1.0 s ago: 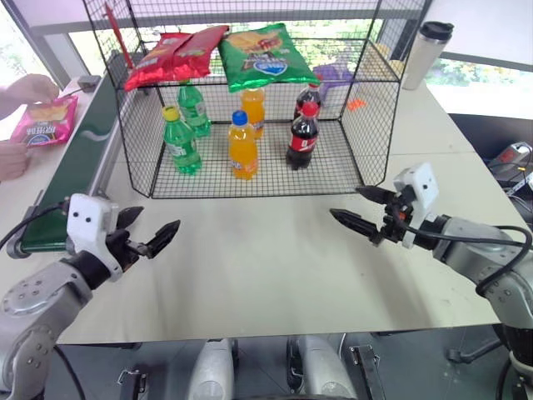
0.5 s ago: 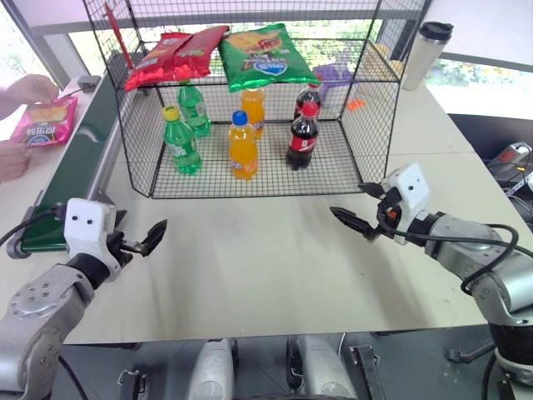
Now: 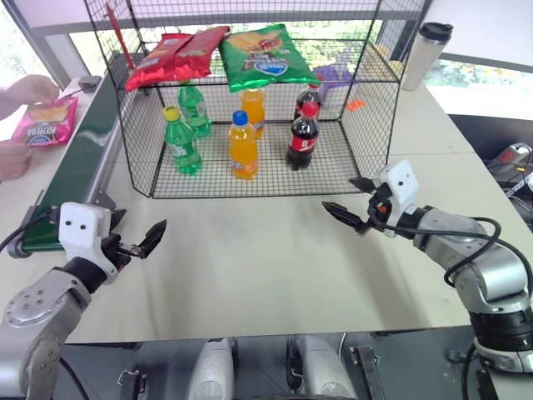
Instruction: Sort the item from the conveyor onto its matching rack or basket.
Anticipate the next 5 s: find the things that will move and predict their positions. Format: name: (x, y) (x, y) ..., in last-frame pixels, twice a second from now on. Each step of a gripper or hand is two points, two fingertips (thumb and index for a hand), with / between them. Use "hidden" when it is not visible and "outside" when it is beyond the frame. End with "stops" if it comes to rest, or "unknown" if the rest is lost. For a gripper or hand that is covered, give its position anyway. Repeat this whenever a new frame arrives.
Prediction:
pink chip bag: (45, 122) (60, 98) (79, 68) (100, 86) (91, 112) (75, 140) (59, 176) (47, 207) (43, 194) (24, 145) (54, 137)
left gripper: (127, 209)/(166, 220) (131, 207)/(170, 217) (133, 204)/(172, 215) (134, 203)/(173, 215) (83, 232)/(123, 240) (0, 281)/(41, 283) (1, 272)/(14, 272) (12, 240)/(22, 249) (32, 226)/(30, 236) outside outside
right gripper: (349, 180)/(322, 203) (340, 179)/(315, 203) (333, 179)/(311, 204) (331, 176)/(309, 202) (306, 169)/(287, 197) (266, 157)/(252, 190) (267, 164)/(253, 197) (273, 165)/(257, 195) (277, 161)/(261, 191) (282, 151)/(265, 180) (288, 137)/(270, 164)
hand on the left: (28, 148)/(30, 144) (43, 121)/(47, 121) (62, 86)/(69, 93) outside outside outside outside outside outside outside outside
hand on the right: (50, 102)/(57, 97) (62, 79)/(69, 75) (77, 52)/(84, 47) (69, 50)/(78, 43) outside outside outside outside outside outside outside

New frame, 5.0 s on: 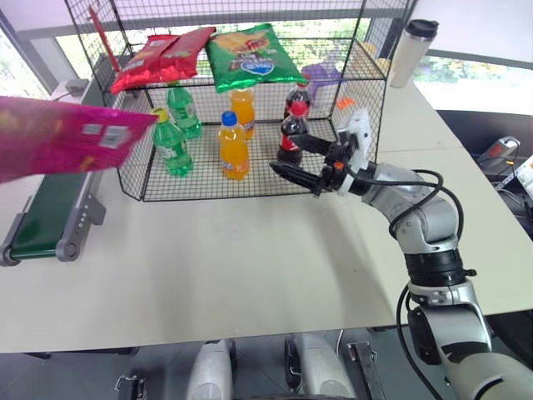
pink chip bag: (54, 137) (143, 109) (176, 111) (203, 113) (264, 99) (371, 66) (389, 31) (390, 27) (357, 32) (324, 37) (303, 37)
left gripper: outside (90, 81)/(95, 91) (136, 87)/(142, 95) (129, 101)/(141, 111) (110, 112)/(131, 125) (177, 123)/(195, 133) (180, 135)/(198, 144) (188, 139)/(204, 147) (192, 145)/(209, 153) (195, 150)/(214, 159) (196, 152)/(216, 162)
right gripper: (288, 137)/(270, 164) (261, 139)/(242, 169) (234, 136)/(217, 157) (239, 130)/(230, 136) (291, 110)/(283, 116) (395, 62)/(388, 68) (419, 11)/(412, 15) (421, 24)/(415, 28) (379, 31)/(371, 37) (337, 37)/(328, 45) (319, 24)/(291, 47)

